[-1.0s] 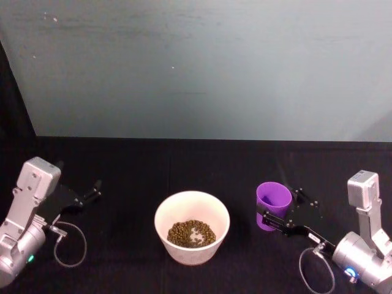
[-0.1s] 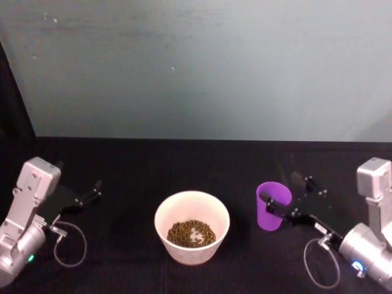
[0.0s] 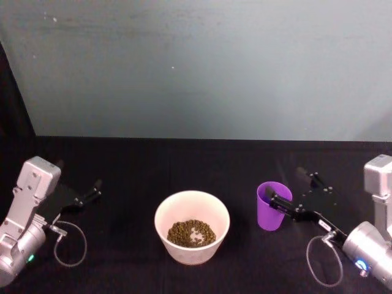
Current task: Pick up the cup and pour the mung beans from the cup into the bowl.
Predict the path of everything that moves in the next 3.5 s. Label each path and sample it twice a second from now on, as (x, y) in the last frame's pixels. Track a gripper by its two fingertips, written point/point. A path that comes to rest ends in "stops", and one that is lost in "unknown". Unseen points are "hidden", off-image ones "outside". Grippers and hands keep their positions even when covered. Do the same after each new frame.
robot's right gripper: (269, 191)/(299, 174) (307, 175)/(345, 164) (333, 187)/(373, 179) (328, 192)/(366, 184) stops

